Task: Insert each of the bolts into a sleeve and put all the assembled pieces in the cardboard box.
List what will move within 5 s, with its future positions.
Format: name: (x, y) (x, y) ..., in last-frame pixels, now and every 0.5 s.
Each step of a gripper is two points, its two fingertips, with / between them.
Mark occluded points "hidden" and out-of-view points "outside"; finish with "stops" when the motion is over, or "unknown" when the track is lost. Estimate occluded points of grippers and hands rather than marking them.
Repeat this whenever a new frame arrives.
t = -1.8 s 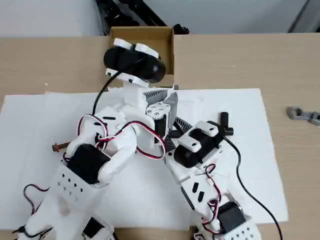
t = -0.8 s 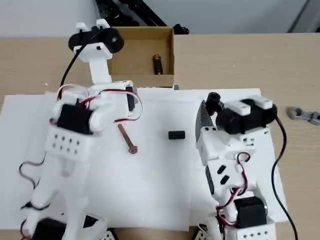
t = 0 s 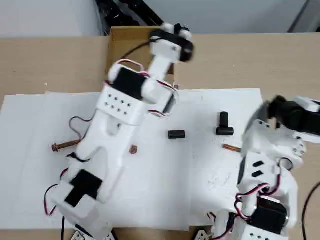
black sleeve: (275, 106) (315, 151) hidden hidden hidden hidden hidden hidden (319, 173) stops
left gripper: (151, 94)/(160, 97) (191, 121)/(196, 129) (206, 129)/(209, 140) (221, 138)/(221, 151) (236, 146)/(234, 162) (236, 148)/(235, 158) (234, 144)/(233, 153) (232, 142)/(231, 154) (234, 148)/(230, 167) (234, 158)/(226, 182) (233, 160)/(224, 185)
right gripper: (267, 101)/(282, 109) (306, 143)/(318, 157) (310, 151)/(318, 164) (313, 158)/(319, 172) (317, 166)/(319, 180) (317, 166)/(319, 180) (317, 166)/(319, 180) (317, 165)/(319, 180) (316, 163)/(319, 178) stops

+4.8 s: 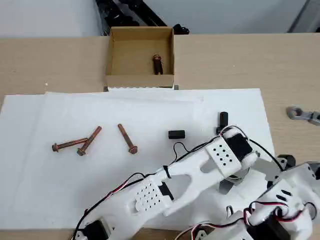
black sleeve: (319, 173) (317, 171) (316, 169) (315, 169) (314, 170) (308, 168) (305, 167) (301, 171) (298, 173) (275, 158) (247, 138)
left gripper: (234, 164)/(222, 191) (233, 153)/(226, 174) (232, 142)/(229, 157) (234, 142)/(233, 159) (237, 144)/(237, 163) (238, 145)/(238, 164) (239, 148)/(238, 168) (240, 151)/(239, 162) (242, 151)/(241, 159) (209, 126)/(211, 132) (167, 95)/(173, 97)
right gripper: (315, 163)/(319, 178) (313, 161)/(319, 176) (310, 160)/(318, 175) (310, 160)/(318, 175) (307, 162)/(316, 177) (299, 162)/(310, 175) (295, 161)/(307, 174) (292, 164)/(304, 177) (290, 165)/(303, 179) (267, 153)/(280, 164) (238, 137)/(251, 145)

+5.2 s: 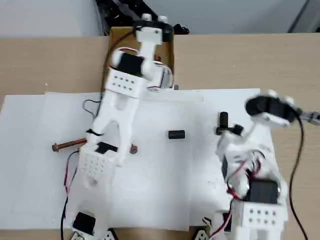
rusty flange bolt: hidden hidden (212, 184) (199, 184) (198, 184) (198, 184) (198, 184) (198, 184) (198, 184) (198, 184) (198, 178)
black sleeve: (235, 130) (230, 116) (226, 104) (226, 104) (227, 104) (258, 112) (280, 117) (287, 118) stops
left gripper: (150, 82)/(158, 83) (115, 101)/(127, 105) (89, 121)/(107, 126) (104, 148)/(123, 146) (127, 125)/(147, 128) (167, 150)/(182, 161) (190, 166)/(204, 178) (192, 171)/(208, 181) (191, 174)/(205, 182) (192, 177)/(203, 184) (196, 175)/(203, 180)
right gripper: (226, 131)/(240, 137) (223, 116)/(236, 121) (219, 104)/(232, 109) (219, 104)/(232, 109) (221, 104)/(233, 109) (251, 110)/(263, 116) (272, 114)/(284, 122) (279, 115)/(291, 123) stops

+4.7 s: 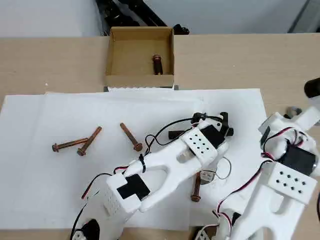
rusty flange bolt: (198, 184) (198, 175) (199, 166) (204, 159) (208, 155) (208, 155) (208, 155) (208, 155) (207, 154) (188, 148) (158, 139)
black sleeve: (287, 119) (287, 119) (287, 119) (287, 119) (287, 119) (285, 122) (283, 123) stops
left gripper: (194, 179)/(202, 184) (196, 172)/(204, 177) (198, 166)/(206, 171) (165, 134)/(174, 138) (153, 122)/(166, 127) (178, 145)/(195, 153) (196, 150)/(212, 160) (200, 151)/(214, 162) (202, 151)/(211, 159) (185, 145)/(191, 152) (155, 136)/(159, 143)
right gripper: (279, 115)/(291, 124) (279, 115)/(291, 124) (279, 115)/(291, 124) (279, 115)/(291, 124) (279, 115)/(291, 124) (278, 118)/(289, 126) (277, 119)/(288, 128) stops

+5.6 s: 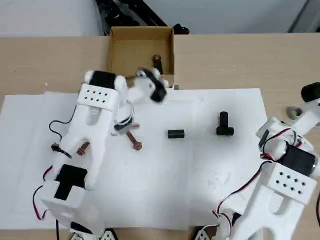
rusty flange bolt: (122, 128) (126, 143) (127, 145) (127, 145) (127, 145) (127, 145) (127, 144) (121, 140) (115, 140) (113, 138) (108, 138)
rusty flange bolt: (131, 137) (127, 139) (127, 139) (127, 139) (127, 139) (127, 139) (127, 139) (121, 140) (116, 140) (114, 138) (110, 137)
rusty flange bolt: (89, 141) (89, 141) (89, 141) (89, 141) (89, 141) (89, 141) (89, 141) hidden (82, 143) stops
rusty flange bolt: (69, 144) (69, 144) (69, 144) (69, 144) (69, 144) (69, 144) (69, 144) (62, 146) stops
black sleeve: (176, 134) (176, 134) (176, 134) (176, 134) (176, 134) (176, 134) (176, 134) (169, 138) (169, 138) (169, 135) (169, 134)
white paper sheet: (110, 160) (110, 160) (110, 160) (110, 160) (110, 160) (110, 160) (110, 160) (103, 164) stops
left gripper: (119, 125)/(121, 133) (117, 139)/(118, 147) (117, 140)/(123, 158) (116, 143)/(129, 152) (114, 147)/(134, 143) (114, 151)/(139, 139) (118, 151)/(137, 140) (118, 147)/(126, 144) (108, 146)/(123, 147) (105, 145)/(122, 144) (98, 134)/(116, 130)

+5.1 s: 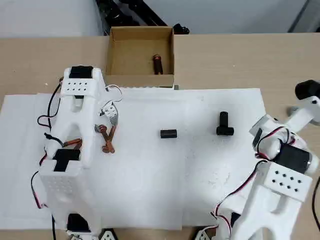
rusty flange bolt: (106, 139) (104, 140) (106, 140) (108, 140) (111, 141) (115, 142) (111, 131) (103, 104) (101, 81) (119, 76) (138, 71)
rusty flange bolt: (110, 137) (111, 137) (113, 137) (115, 137) (118, 139) stops
rusty flange bolt: (81, 142) hidden hidden (85, 142) (87, 142) (89, 142) (89, 142) (89, 142) (89, 142) hidden hidden
rusty flange bolt: (63, 145) (63, 145) (64, 144) (66, 144) (68, 144) (71, 144) (69, 144) (69, 144) (69, 144) hidden hidden
black sleeve: (276, 122) (276, 122) (276, 122) (276, 122) (276, 122) (276, 122) (273, 121) (244, 107) (199, 93) (179, 105) (159, 118)
black sleeve: (169, 134) (169, 134) (170, 135) (172, 136) (175, 138) (177, 141) (176, 139) (176, 139) (176, 139) hidden hidden
white paper sheet: (103, 161) (103, 161) (104, 161) (106, 161) (108, 162) stops
left gripper: (96, 131)/(114, 127) (92, 139)/(108, 133) (92, 138)/(110, 133) (93, 138)/(113, 133) (100, 140)/(115, 136) (106, 143)/(118, 139) (105, 130)/(114, 126) (96, 100)/(106, 97) (95, 77)/(106, 77) (114, 71)/(127, 70) (133, 65)/(148, 63)
right gripper: (269, 118)/(281, 127) (269, 118)/(281, 127) (269, 118)/(281, 127) (269, 118)/(281, 127) (269, 118)/(281, 127) (269, 118)/(281, 127) (266, 117)/(278, 126) (236, 106)/(250, 112) (191, 96)/(206, 96) (172, 110)/(186, 107) (153, 123)/(166, 117)

